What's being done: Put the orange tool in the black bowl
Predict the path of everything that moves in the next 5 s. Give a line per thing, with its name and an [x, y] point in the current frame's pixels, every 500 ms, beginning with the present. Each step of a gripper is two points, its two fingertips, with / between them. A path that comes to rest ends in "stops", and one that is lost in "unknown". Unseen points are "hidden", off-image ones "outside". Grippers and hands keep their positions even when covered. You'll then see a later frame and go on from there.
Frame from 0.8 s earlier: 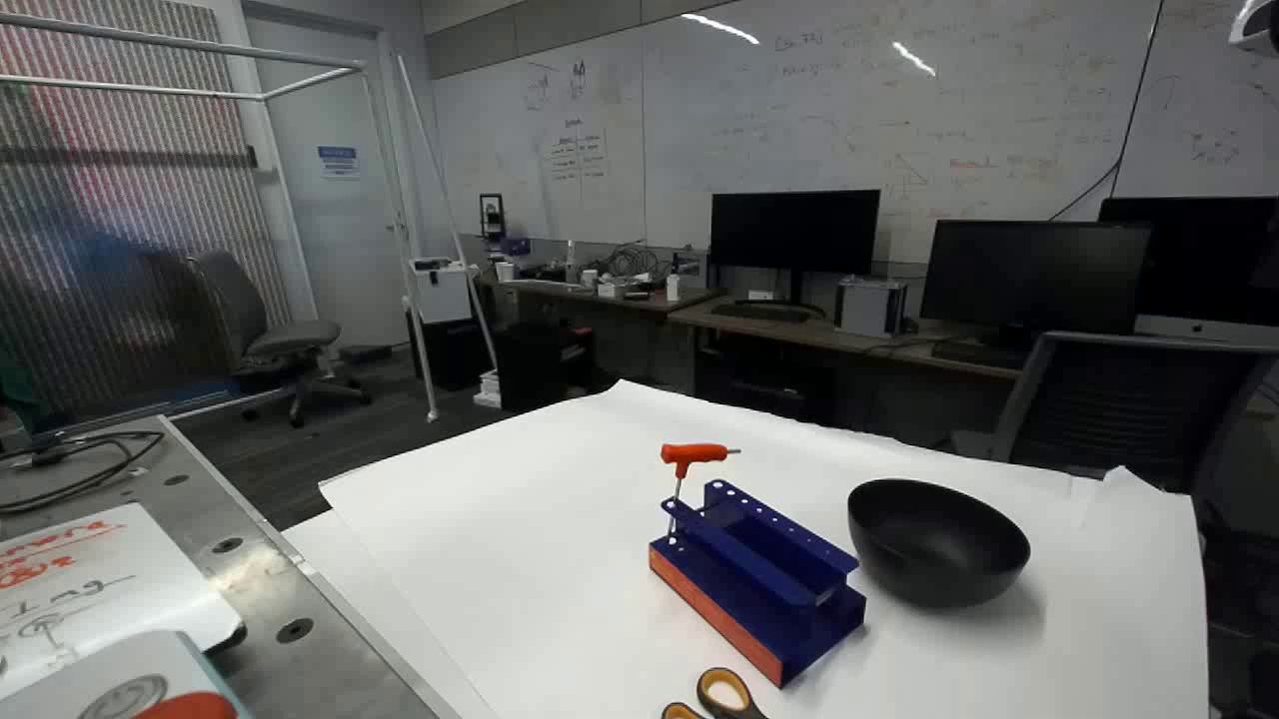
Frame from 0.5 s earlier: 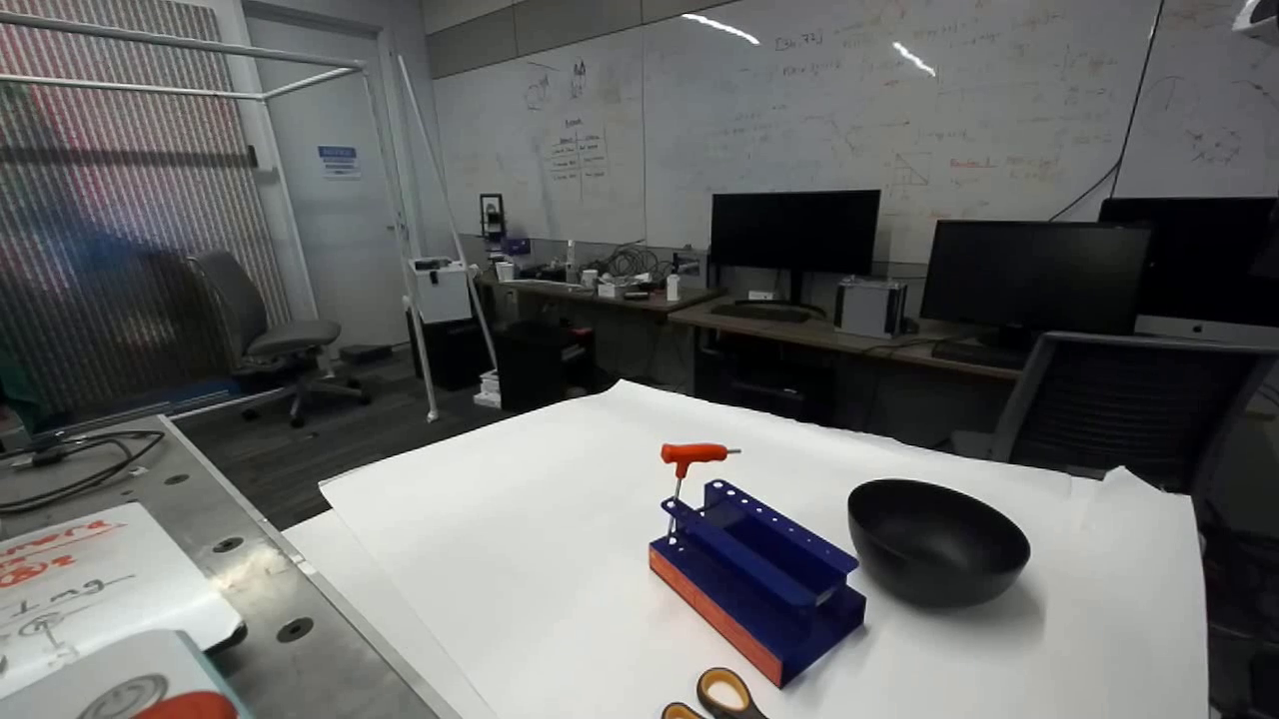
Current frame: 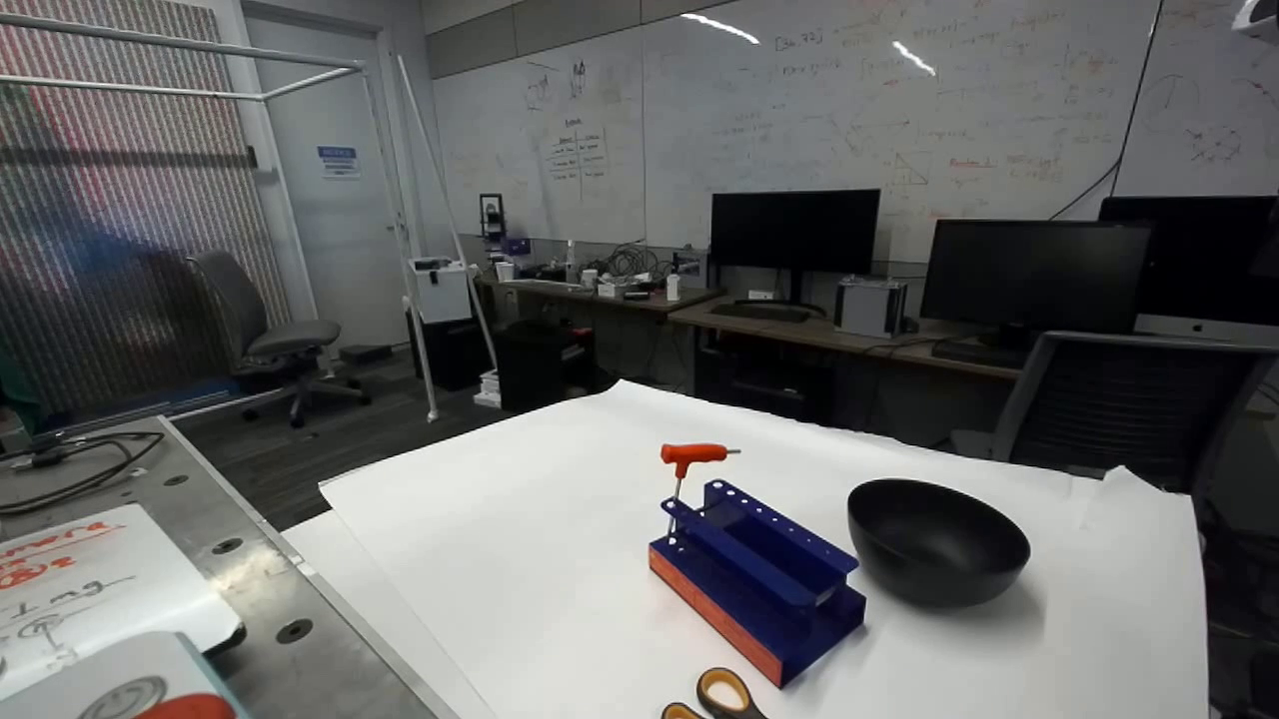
orange T-handle hex key: [690, 463] [690, 463] [690, 463] [690, 463] [690, 463] [691, 463] [693, 464] [692, 468] [697, 433] [798, 357] [936, 329]
gripper: [1267, 279]/outside [1235, 283]/[1253, 278] [990, 311]/[987, 333] [770, 398]/[744, 438] [697, 435]/[669, 485] [699, 431]/[671, 477] [702, 438]/[674, 483] [693, 459]/[677, 483] [695, 447]/[688, 456] [787, 308]/[777, 315] [952, 318]/[942, 327]

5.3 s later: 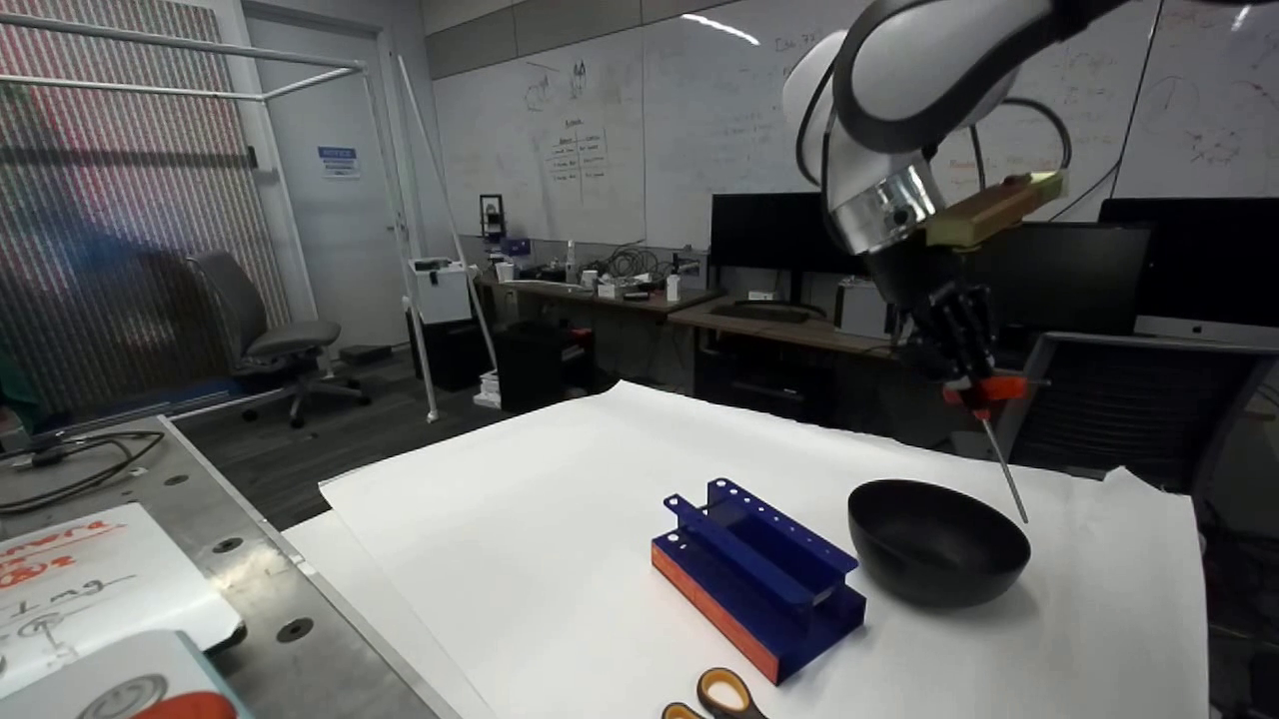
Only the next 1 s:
orange T-handle hex key: [989, 407] [953, 471] [917, 503]
gripper: [990, 397]/[980, 407] [957, 466]/[945, 474] [934, 470]/[914, 480]

